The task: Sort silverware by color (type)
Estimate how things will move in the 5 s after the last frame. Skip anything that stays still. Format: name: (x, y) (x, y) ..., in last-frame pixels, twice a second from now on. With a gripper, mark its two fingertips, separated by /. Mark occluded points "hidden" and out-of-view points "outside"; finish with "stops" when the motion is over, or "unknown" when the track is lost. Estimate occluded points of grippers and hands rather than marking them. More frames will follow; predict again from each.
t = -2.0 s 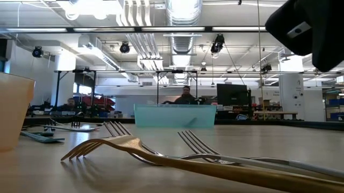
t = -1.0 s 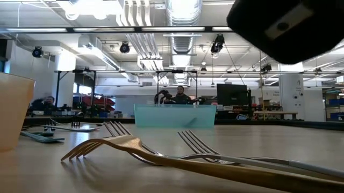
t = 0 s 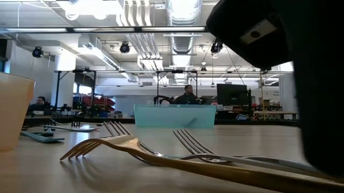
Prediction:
robot's right gripper: outside/(314, 149) outside/(309, 175) outside outside outside outside outside outside outside outside (299, 70)/(295, 80)

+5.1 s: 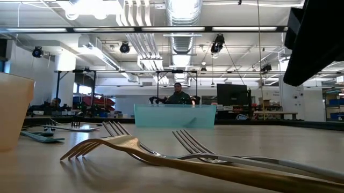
gold fork: (203, 167) (203, 167) (203, 167) (203, 167) (203, 167) (203, 167) (159, 177) (154, 177) stops
fork with white and yellow handle: (226, 158) (226, 158) (226, 158) (226, 158) (226, 158) (227, 156) (224, 157) (259, 66) hidden hidden hidden
fork with white and orange handle: (258, 158) (258, 158) (258, 158) (258, 158) (258, 158) (265, 157) (257, 156) (211, 151) stops
robot's right gripper: (293, 67)/(289, 79) (293, 111)/(286, 118) (294, 127)/(287, 132) (294, 165)/(286, 164) (268, 159)/(264, 157) (280, 164)/(273, 162) (285, 155)/(285, 155) (251, 67)/(251, 67) outside outside outside

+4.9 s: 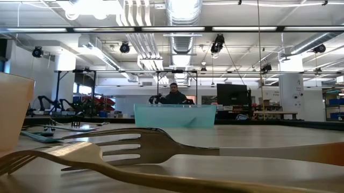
fork with white and orange handle: (211, 151) (211, 151) (211, 151) (211, 150) (220, 131) (250, 61) hidden hidden hidden hidden hidden
robot's right gripper: outside outside (269, 81)/(258, 87) (262, 159)/(250, 154) (245, 154)/(244, 154) (260, 50)/(259, 50) outside outside outside outside outside

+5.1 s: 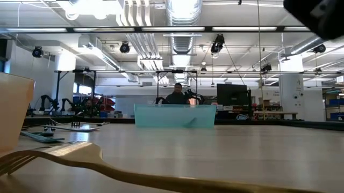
gold fork: (154, 177) (154, 177) (154, 177) (154, 177) (161, 178) (264, 5) (277, 1) (254, 1) (231, 2) (213, 5) (200, 10)
robot's left gripper: outside outside outside outside outside outside outside (101, 7)/(104, 1) (93, 10)/(93, 6) (87, 27)/(87, 23) (146, 40)/(147, 37)
robot's right gripper: outside/(336, 28) outside/(327, 153) (262, 170)/(244, 159) outside (250, 176)/(248, 175) outside outside outside (199, 1)/(200, 1) (198, 5)/(199, 5) (197, 13)/(198, 14)

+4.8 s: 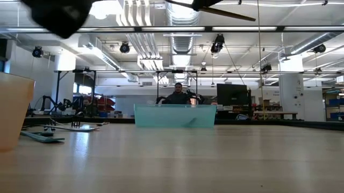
gold fork: (203, 9) (196, 12) (193, 10) (191, 8) (191, 8) (189, 6) (189, 6) (191, 9) (183, 15) (103, 19) hidden
robot's left gripper: outside (124, 47)/(125, 44) outside (143, 28)/(144, 26) (156, 12)/(158, 6) (162, 9)/outside (167, 2)/outside outside outside (126, 3)/(126, 3) outside
robot's right gripper: (195, 11)/(196, 11) (199, 16)/(200, 17) (189, 12)/(190, 12) (188, 10)/(190, 10) (189, 11)/(190, 11) (186, 9)/(187, 9) (186, 8)/(187, 9) (186, 9)/(187, 9) (184, 10)/(187, 10) (200, 12)/(201, 18) (204, 21)/(205, 25)

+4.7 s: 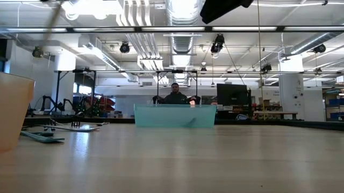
robot's left gripper: outside outside outside outside outside (34, 34)/(22, 35) (60, 87)/(55, 88) (50, 104)/(45, 105) (45, 119)/(40, 120) (41, 126)/(36, 127) (45, 131)/(40, 131)
robot's right gripper: (204, 20)/(206, 24) (203, 22)/(204, 25) (203, 23)/(205, 26) (205, 29)/(207, 31) (210, 39)/(211, 41) (210, 44)/(211, 44) (226, 60)/(227, 59) (230, 75)/(231, 72) (235, 86)/(236, 83) (231, 86)/(232, 83) (228, 86)/(229, 83)

